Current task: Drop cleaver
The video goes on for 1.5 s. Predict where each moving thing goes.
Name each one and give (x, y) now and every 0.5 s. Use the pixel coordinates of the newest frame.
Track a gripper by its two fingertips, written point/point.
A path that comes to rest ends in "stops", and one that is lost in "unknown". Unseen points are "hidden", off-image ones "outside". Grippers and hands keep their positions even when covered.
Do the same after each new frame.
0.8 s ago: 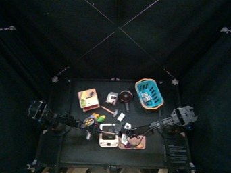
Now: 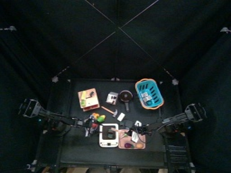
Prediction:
toy cleaver with black handle: (119, 131) (131, 131) (135, 136) (138, 136)
robot's left gripper: (103, 126)/(102, 134) (102, 116)/(102, 124) (102, 113)/(102, 121) (101, 113)/(101, 121)
robot's right gripper: (126, 135)/(127, 133) (137, 136)/(138, 134) (142, 138)/(143, 137) (143, 140)/(146, 135)

